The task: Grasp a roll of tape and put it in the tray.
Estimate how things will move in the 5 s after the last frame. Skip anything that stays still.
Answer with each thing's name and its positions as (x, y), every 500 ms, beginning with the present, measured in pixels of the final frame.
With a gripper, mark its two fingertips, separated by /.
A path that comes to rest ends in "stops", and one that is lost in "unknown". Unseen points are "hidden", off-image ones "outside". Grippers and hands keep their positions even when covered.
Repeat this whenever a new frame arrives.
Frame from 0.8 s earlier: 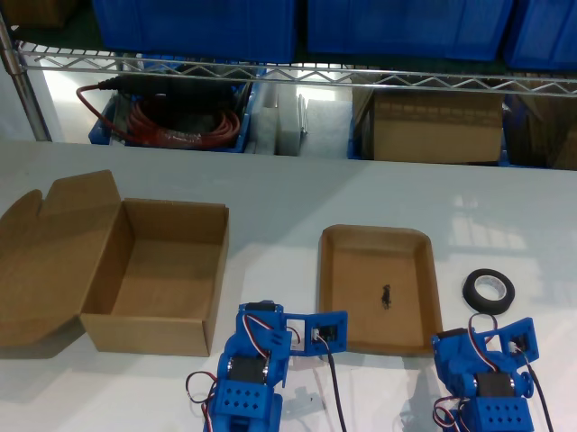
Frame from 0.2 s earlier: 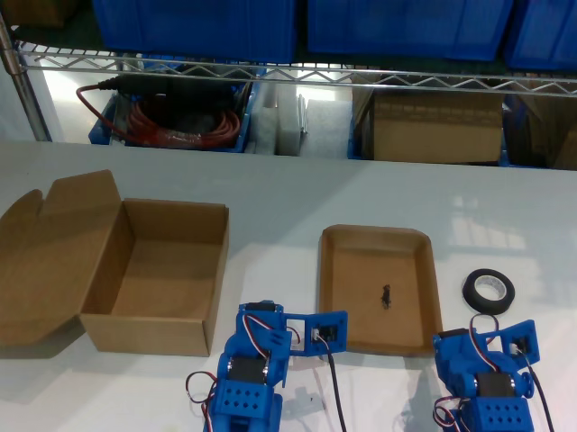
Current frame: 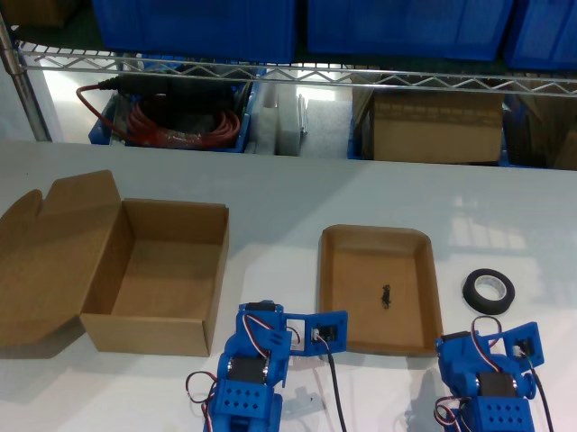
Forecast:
black tape roll: (489, 292) (489, 292) (489, 292) (489, 292) (491, 287) (401, 264) (375, 270) (370, 281) (366, 287) stops
right gripper: (460, 364)/(457, 355) (497, 317)/(499, 287) (505, 301)/(527, 288) (499, 296)/(523, 293) (498, 289)/(516, 291) (408, 269)/(424, 264) (381, 274)/(398, 267) (378, 269)/(399, 262) (402, 259)/(426, 252) (496, 330)/(497, 319) (484, 365)/(484, 356)

